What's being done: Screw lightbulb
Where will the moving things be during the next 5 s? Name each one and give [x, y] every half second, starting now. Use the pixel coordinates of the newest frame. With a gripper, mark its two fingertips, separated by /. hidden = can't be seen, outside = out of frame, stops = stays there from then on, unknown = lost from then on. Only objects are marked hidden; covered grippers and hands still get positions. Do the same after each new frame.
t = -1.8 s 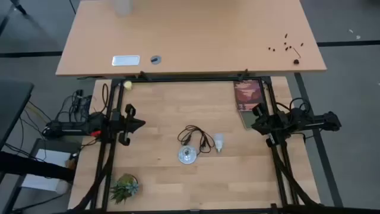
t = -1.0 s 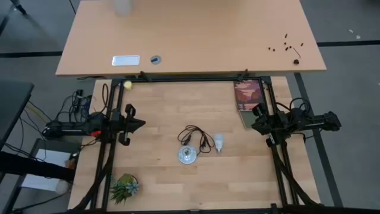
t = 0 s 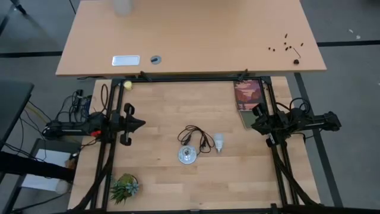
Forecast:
white lightbulb: [218, 142] [218, 142] [218, 142] [218, 142] [218, 142] [218, 142] [218, 142] [217, 141] [213, 139] [209, 135] [204, 131]
black power cord: [196, 139] [196, 139] [196, 139] [196, 139] [196, 139] [196, 139] [196, 139] [195, 139] [193, 138] [189, 138] [185, 138]
robot's left gripper: [146, 123]/[145, 123] [145, 122]/[145, 123] [136, 116]/[136, 117] [136, 112]/[136, 113] [152, 115]/[152, 115] [176, 116]/[176, 119] [196, 122]/[197, 126] [206, 131]/[208, 135] [206, 131]/[209, 137] [197, 128]/[202, 133] [199, 125]/[203, 130]
robot's right gripper: [252, 126]/[251, 124] [252, 125]/[251, 124] [252, 125]/[251, 124] [251, 125]/[250, 123] [240, 126]/[239, 125] [232, 135]/[232, 134] [229, 143]/[229, 141] [224, 146]/[224, 145] [211, 141]/[211, 140] [203, 138]/[204, 136] [201, 137]/[201, 136]

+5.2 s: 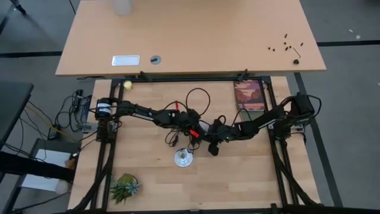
robot's left gripper: [198, 125]/[202, 130] [197, 121]/[203, 129] [196, 120]/[202, 128] [202, 114]/[202, 125] [194, 118]/[193, 129] [197, 120]/[192, 131] [197, 119]/[193, 130] [195, 119]/[192, 130] [193, 117]/[191, 128] stops
robot's right gripper: [202, 139]/[202, 138] [205, 132]/[206, 131] [205, 135]/[205, 134] [210, 135]/[210, 134] [205, 124]/[205, 123] [205, 130]/[205, 129] [204, 130]/[204, 130] [204, 124]/[204, 124] [203, 121]/[203, 120] [208, 122]/[208, 121] [214, 123]/[214, 123]

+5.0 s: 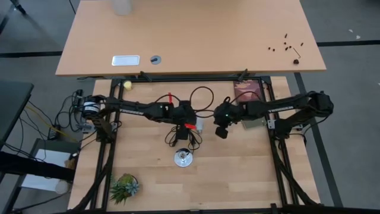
white lightbulb: [199, 124] [199, 124] [199, 124] [198, 124] [192, 125] [194, 125] hidden hidden hidden hidden [195, 117]
robot's left gripper: [194, 116]/[193, 128] [185, 114]/[185, 126] [183, 105]/[185, 117] [183, 110]/[184, 122] [186, 116]/[185, 127] [188, 112]/[188, 123] stops
robot's right gripper: [214, 123]/[214, 123] [215, 125]/[215, 124] [208, 118]/[208, 117] [205, 121]/[205, 120] [196, 124]/[196, 123] [200, 130]/[200, 129] [207, 131]/[207, 130] [217, 118]/[218, 118] [219, 106]/[220, 105] [206, 108]/[206, 107] [208, 115]/[208, 114]

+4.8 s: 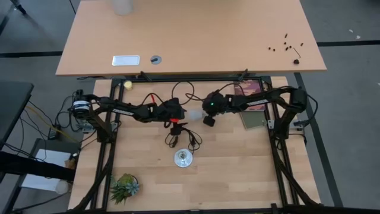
white lightbulb: [195, 115] [196, 118] [196, 121] [196, 119] [196, 118] [197, 120] [198, 121] [199, 122] [195, 118] hidden hidden
robot's left gripper: [187, 111]/[188, 122] [190, 114]/[191, 125] [191, 115]/[191, 126] [196, 111]/[196, 125] [199, 111]/[199, 124] [200, 115]/[201, 128] [202, 114]/[203, 127] [202, 118]/[203, 127] [200, 113]/[201, 122] [196, 114]/[197, 124] [197, 139]/[195, 150]
robot's right gripper: [204, 110]/[204, 110] [213, 126]/[213, 126] [203, 130]/[203, 129] [201, 124]/[201, 123] [204, 127]/[204, 126] [204, 127]/[204, 126] [203, 127]/[203, 126] [205, 127]/[205, 127] [211, 122]/[211, 121] [213, 124]/[213, 123] [212, 136]/[212, 135]

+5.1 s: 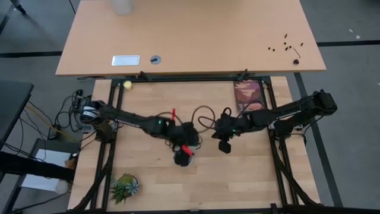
white lightbulb: hidden hidden hidden hidden [182, 155] [180, 155] [181, 155] [182, 155] [183, 154] [184, 152] [187, 147]
round silver lamp socket: [183, 158] [183, 158] [183, 158] [183, 158] [183, 158] [183, 158] [183, 158] [184, 158] [185, 158] [186, 156] [189, 150]
robot's left gripper: [196, 143]/[195, 154] [190, 149]/[189, 161] [189, 150]/[188, 161] [187, 147]/[187, 161] [190, 145]/[190, 160] [181, 143]/[183, 160] [170, 150]/[174, 162] [176, 148]/[179, 158] [177, 151]/[180, 160] [182, 150]/[185, 159] [186, 147]/[188, 153]

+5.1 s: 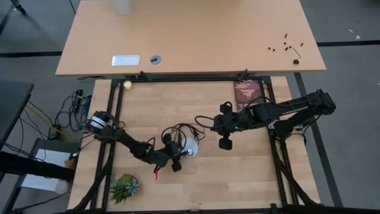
white lightbulb: [188, 145] [193, 143] [196, 141] [198, 139] [198, 140] [198, 139] [199, 138] [200, 138] [201, 138] hidden hidden
round silver lamp socket: [189, 149] [194, 147] [197, 145] [198, 144] [198, 143] [199, 142] [200, 141] [202, 140] stops
black power cord: [188, 133] [190, 131] [191, 129] [192, 128] stops
robot's left gripper: [186, 145]/[188, 151] [190, 143]/[191, 148] [194, 141]/[196, 145] [194, 139]/[196, 144] [195, 139]/[196, 143] [194, 137]/[196, 143] [198, 134]/[200, 142] [203, 134]/[205, 141] [204, 134]/[206, 142] stops
robot's right gripper: [211, 130]/[211, 130] [213, 131]/[213, 130] [214, 134]/[214, 132] [211, 141]/[209, 131] [207, 141]/[204, 129] [211, 142]/[207, 129] [212, 139]/[208, 126] [211, 139]/[206, 125] [207, 142]/[202, 127] stops

